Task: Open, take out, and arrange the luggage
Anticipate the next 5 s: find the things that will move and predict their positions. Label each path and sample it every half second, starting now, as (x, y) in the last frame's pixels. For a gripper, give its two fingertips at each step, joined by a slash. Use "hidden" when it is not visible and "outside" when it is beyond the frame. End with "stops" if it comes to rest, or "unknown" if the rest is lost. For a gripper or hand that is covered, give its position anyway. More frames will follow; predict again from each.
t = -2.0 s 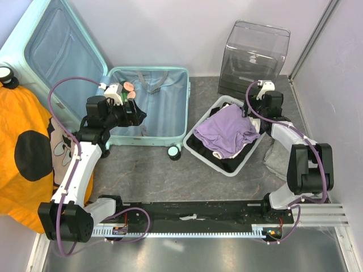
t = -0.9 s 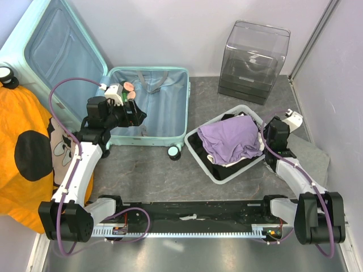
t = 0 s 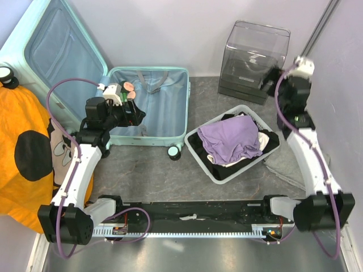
robot's left gripper: (129, 113)/(144, 113) (129, 110)/(144, 109) (127, 104)/(143, 103) stops
robot's right gripper: (262, 75)/(281, 82) (260, 69)/(281, 73) (241, 88)/(255, 94) (241, 87)/(247, 91) (244, 81)/(248, 85) (243, 81)/(247, 84) (243, 78)/(247, 81) (245, 75)/(248, 77) (245, 76)/(248, 78) stops

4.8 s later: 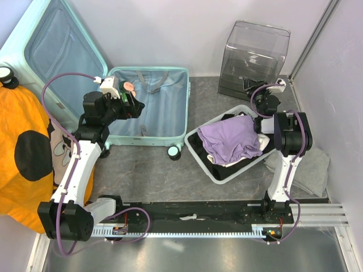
clear organizer box with hinged lid: (253, 62) (254, 61) (254, 61) (256, 60) (258, 58) (260, 54) (261, 52) stops
robot's right gripper: (244, 78)/(249, 81) (243, 77)/(246, 79) (243, 77)/(245, 79) (244, 73)/(247, 74) (248, 59)/(252, 59) (254, 40)/(260, 39) (259, 24)/(269, 23) (263, 14)/(273, 14) outside/(280, 3) outside outside

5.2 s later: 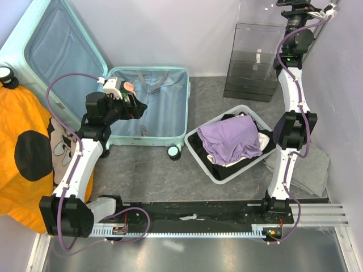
clear organizer box with hinged lid: (261, 50) (261, 50) (261, 50) (261, 50) (261, 50) (261, 50) (261, 51) (259, 54) (258, 56) stops
robot's right gripper: outside (279, 13)/(294, 21) (304, 36)/(320, 46) (294, 58)/(308, 68) (293, 50)/(308, 59) (281, 58)/(293, 62) (284, 65)/(285, 65) (280, 73)/(281, 73) (277, 78)/(277, 78) (276, 84)/(277, 84) (273, 76)/(292, 83)

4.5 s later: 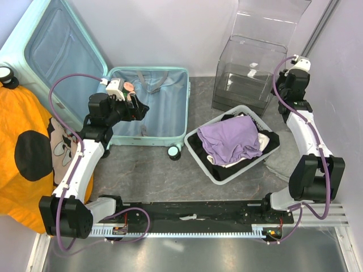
round peach powder puff: (129, 87) (129, 87) (129, 87) (129, 87) (129, 87) (130, 87) (131, 88) (138, 76) (156, 116) (158, 123) (158, 124)
robot's left gripper: (133, 106)/(148, 107) (129, 108)/(146, 109) (131, 81)/(147, 79) (125, 85)/(133, 81) (125, 89)/(131, 85) (128, 85)/(131, 83) (132, 87)/(132, 87) (137, 73)/(137, 73) (157, 117)/(157, 117) (158, 123)/(158, 123) (158, 124)/(158, 124)
robot's right gripper: (276, 84)/(277, 84) (273, 76)/(292, 83) (275, 66)/(293, 71) (266, 71)/(280, 74) (263, 71)/(276, 74) (262, 72)/(275, 74) (262, 72)/(275, 74) (226, 72)/(239, 70) (172, 105)/(178, 99) (168, 119)/(170, 113) (164, 125)/(165, 120)

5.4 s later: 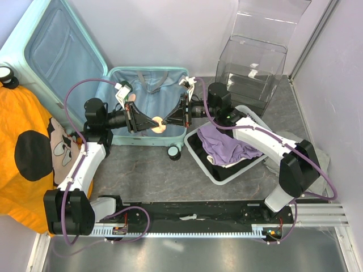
round peach powder puff: (158, 125) (209, 81) (231, 79) (232, 79) (224, 85) (224, 87) stops
robot's left gripper: (158, 124)/(158, 124) (136, 111)/(146, 115) (127, 114)/(140, 114) (126, 115)/(139, 115) (126, 115)/(139, 115) (126, 116)/(139, 115) (126, 116)/(139, 116) (126, 112)/(139, 111) (129, 86)/(140, 85) (132, 92)/(137, 92) (135, 96)/(138, 96)
robot's right gripper: (163, 122)/(163, 122) (208, 85)/(208, 85) (234, 78)/(234, 78) (237, 76)/(237, 76) (228, 84)/(228, 84) (224, 87)/(232, 88) (229, 78)/(242, 79) (238, 71)/(247, 72) (235, 63)/(241, 62) (228, 65)/(233, 63) (221, 66)/(226, 64)

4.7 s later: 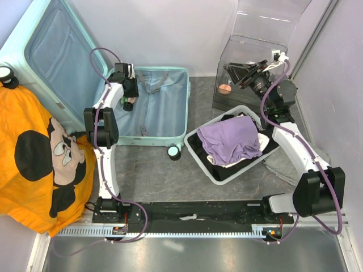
round peach powder puff: (132, 98) (131, 98) (130, 99) (133, 97) (138, 91) (153, 93) (160, 93) (163, 96) (166, 98) (168, 99) (181, 95)
robot's left gripper: (134, 96)/(138, 96) (133, 96)/(136, 96) (134, 96)/(134, 96) (131, 93)/(131, 93) (138, 88)/(138, 88) (152, 82)/(152, 82) (154, 90)/(154, 90) (159, 94)/(159, 94) (161, 95)/(161, 95) (161, 95)/(161, 95) (160, 98)/(160, 94)
robot's right gripper: (225, 66)/(230, 64) (220, 65)/(225, 63) (219, 66)/(224, 64) (218, 67)/(223, 64) (214, 66)/(219, 64) (175, 83)/(179, 80) (171, 96)/(173, 92) (171, 97)/(174, 94) (171, 95)/(173, 93) (171, 97)/(172, 96) (184, 95)/(184, 95)

